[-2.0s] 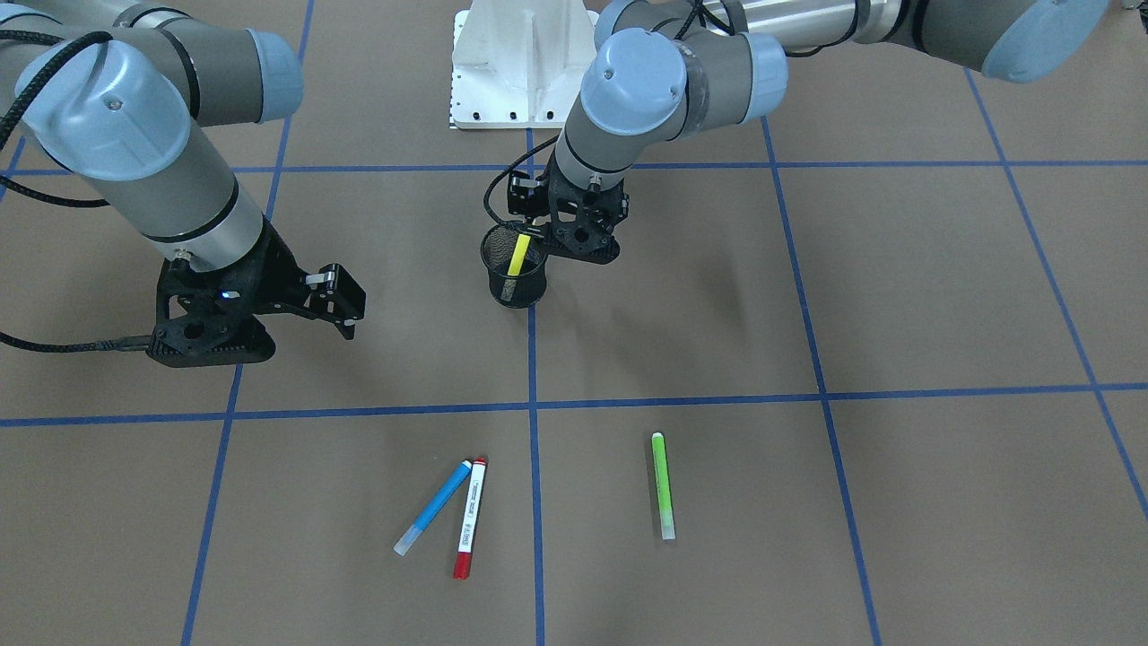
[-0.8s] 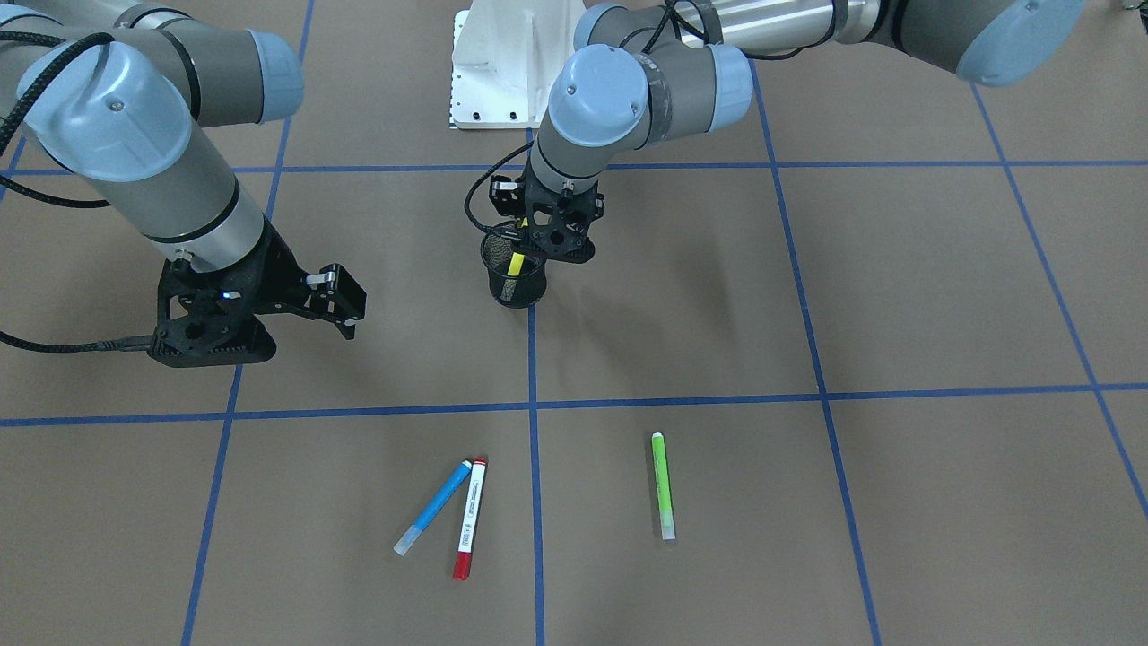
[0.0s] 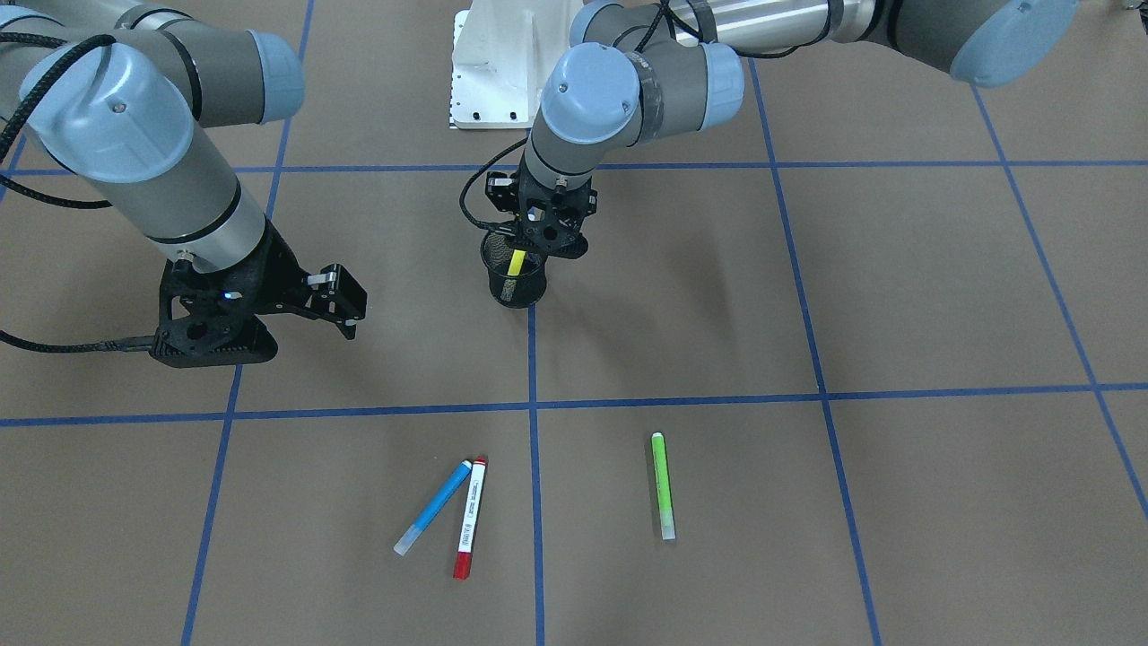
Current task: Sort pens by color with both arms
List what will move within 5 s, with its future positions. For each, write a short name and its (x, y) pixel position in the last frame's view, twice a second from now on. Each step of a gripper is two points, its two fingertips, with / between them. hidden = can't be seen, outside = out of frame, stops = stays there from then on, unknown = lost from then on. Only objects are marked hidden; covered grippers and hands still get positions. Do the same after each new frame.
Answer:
yellow highlighter pen: (517, 264) (517, 264) (515, 262) (511, 257) (538, 245) (589, 249) (661, 333) (706, 418) (737, 495) (719, 492) (701, 489)
robot's left gripper: (540, 222)/(517, 218) (537, 224)/(515, 220) (532, 224)/(517, 221) (527, 217)/(515, 214) (547, 201)/(534, 197) (608, 193)/(594, 188) (674, 277)/(659, 275) (706, 379)/(692, 379) (743, 443)/(730, 443) (720, 447)/(708, 447) (702, 443)/(689, 444)

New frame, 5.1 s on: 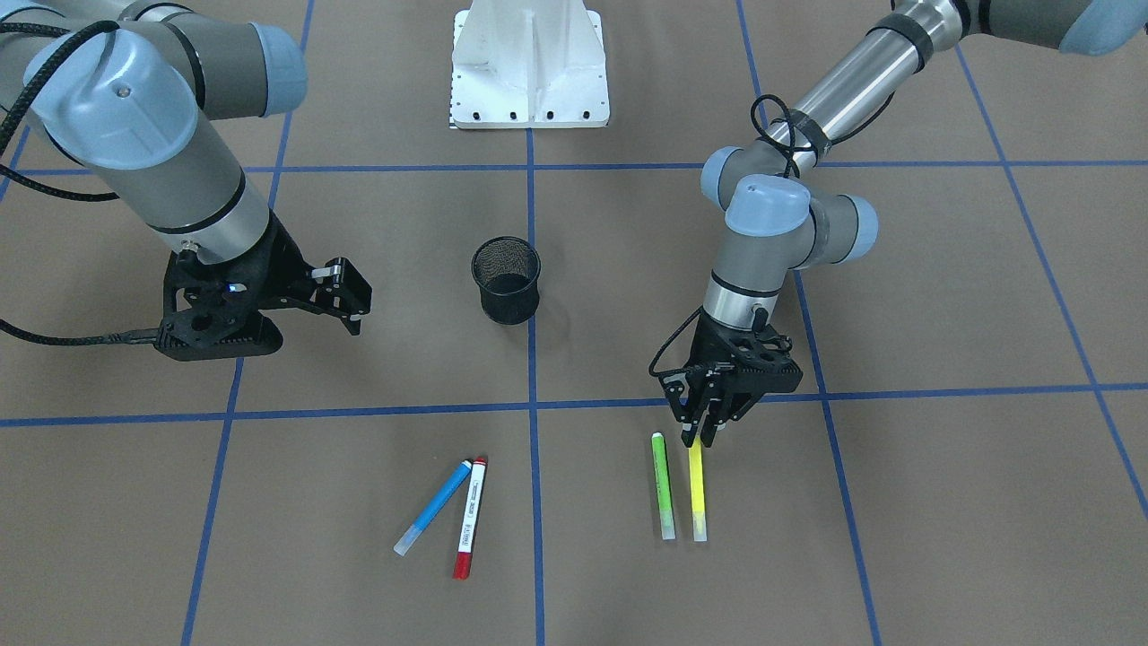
robot's left gripper: (702, 443)/(688, 444) (724, 435)/(665, 435) (751, 424)/(683, 421) (922, 380)/(835, 367) outside/(1102, 317) outside outside outside outside stops
robot's right gripper: (355, 330)/(272, 337) (356, 329)/(274, 336) (326, 328)/(241, 336) (186, 314)/(94, 326) outside outside outside stops

